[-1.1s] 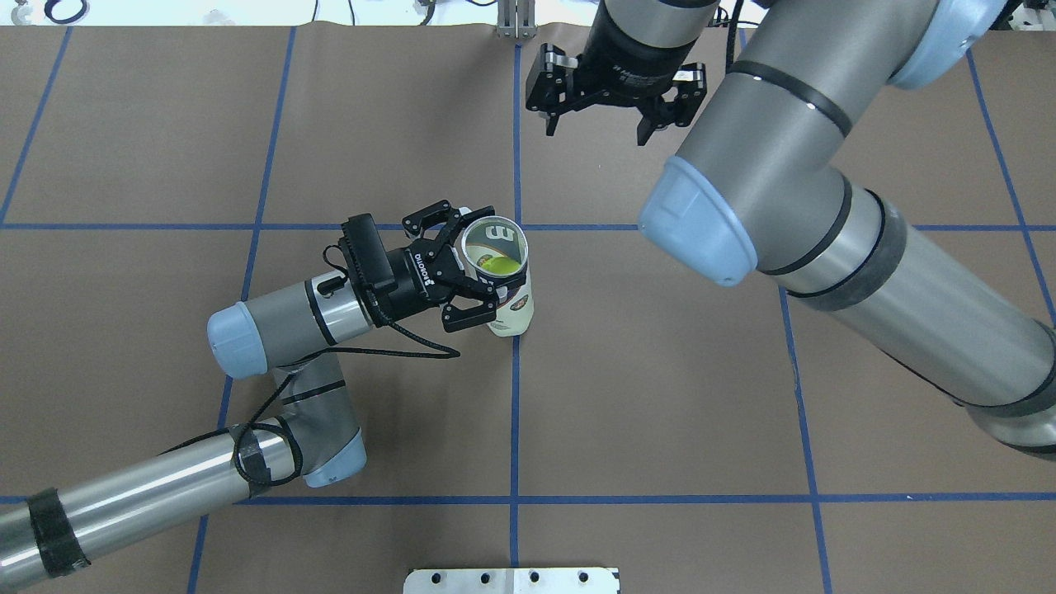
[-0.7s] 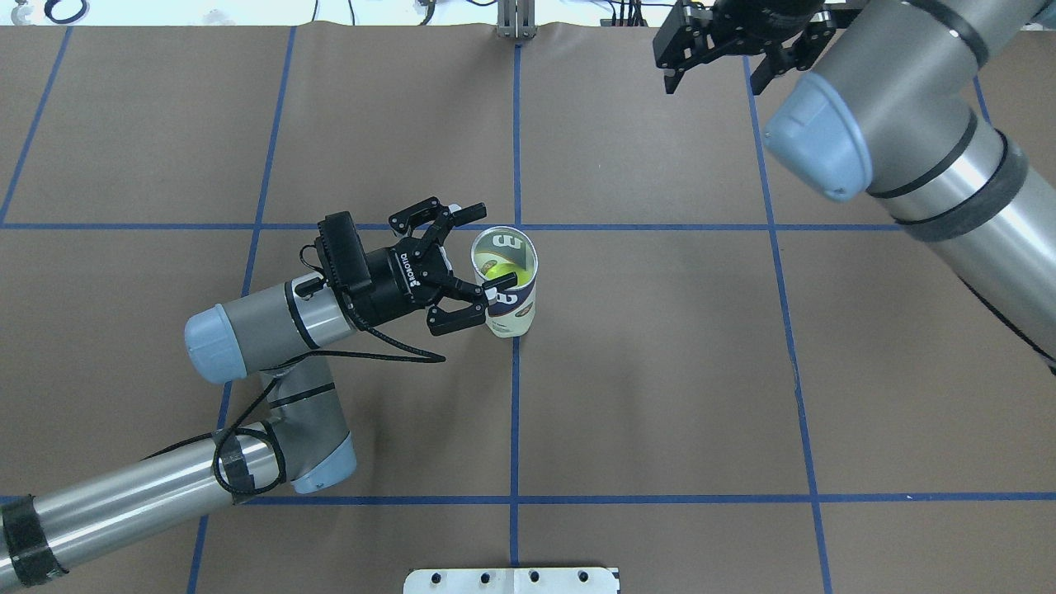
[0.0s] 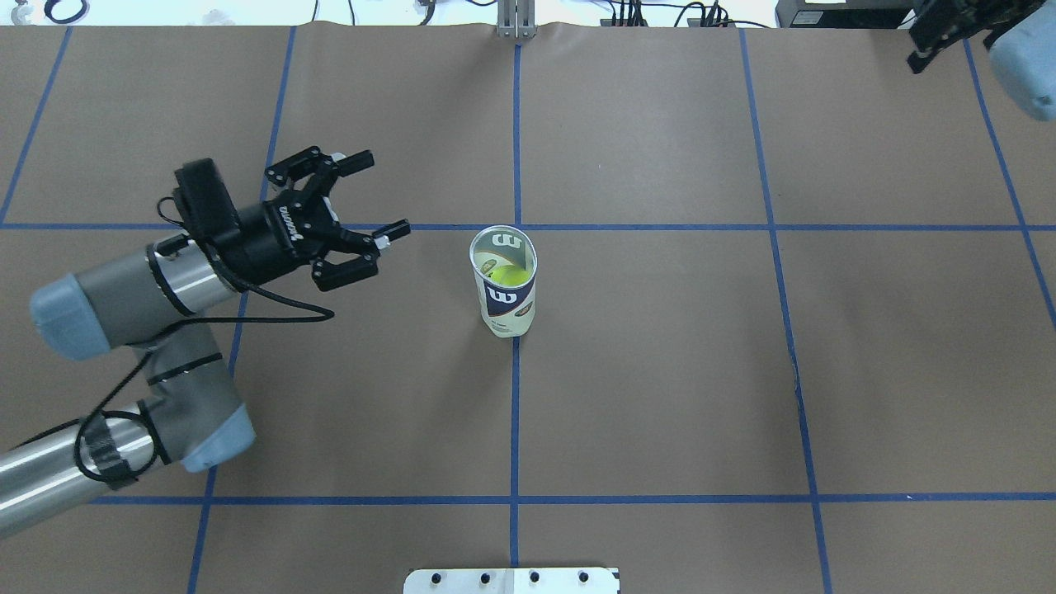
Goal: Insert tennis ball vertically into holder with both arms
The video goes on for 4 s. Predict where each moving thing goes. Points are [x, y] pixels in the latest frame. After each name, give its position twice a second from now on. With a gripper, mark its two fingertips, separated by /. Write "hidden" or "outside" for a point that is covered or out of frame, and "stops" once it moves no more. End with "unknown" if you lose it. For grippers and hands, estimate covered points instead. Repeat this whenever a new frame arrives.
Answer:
robot's left gripper: [376, 158]/[411, 222] [207, 88]/[244, 145] [4, 32]/[47, 75] outside outside outside outside outside outside
robot's right gripper: [910, 69]/[981, 51] outside outside outside outside outside stops

